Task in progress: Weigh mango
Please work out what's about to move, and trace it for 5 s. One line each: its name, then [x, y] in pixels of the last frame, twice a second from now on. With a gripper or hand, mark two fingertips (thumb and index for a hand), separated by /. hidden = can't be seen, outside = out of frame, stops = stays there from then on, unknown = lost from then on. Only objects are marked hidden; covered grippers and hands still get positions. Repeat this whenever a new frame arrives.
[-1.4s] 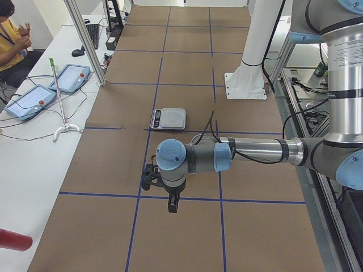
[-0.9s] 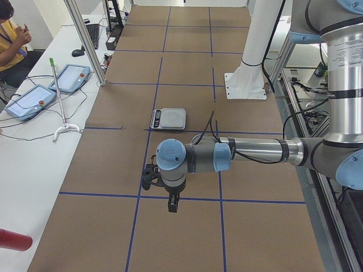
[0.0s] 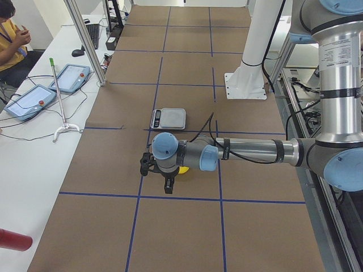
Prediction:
yellow mango: [178, 168] [178, 168] [178, 168] [178, 168] [174, 152] [170, 135] [168, 122] [169, 119] [171, 116] stops
black robot gripper: [168, 193]/[169, 186] [170, 188]/[170, 180] [171, 182]/[172, 173] [172, 177]/[173, 167] [169, 160]/[170, 151] [165, 141]/[166, 134] [163, 129]/[164, 122] [165, 126]/[166, 119] [167, 122]/[167, 116] [167, 120]/[167, 114] [162, 120]/[163, 114]

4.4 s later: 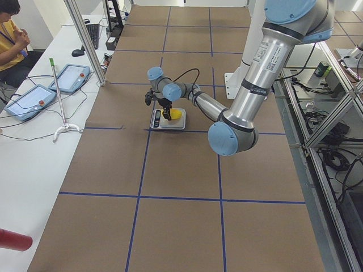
black robot gripper: [168, 120]/[168, 114] [163, 120]/[164, 114] [158, 122]/[159, 117] [147, 139]/[148, 134] [156, 178]/[157, 172] [164, 207]/[165, 201] [168, 209]/[169, 203] [172, 215]/[173, 208] [177, 220]/[178, 214] stops
human hand on the left: [23, 32]/[28, 35] [23, 33]/[28, 35] [24, 35]/[29, 37] [28, 44]/[33, 46] [29, 46]/[33, 48] [29, 47]/[34, 49] [29, 48]/[36, 50] [29, 47]/[35, 48] stops
human hand on the right: [19, 30]/[25, 30] [19, 30]/[25, 31] [20, 32]/[26, 33] [26, 43]/[31, 47] stops

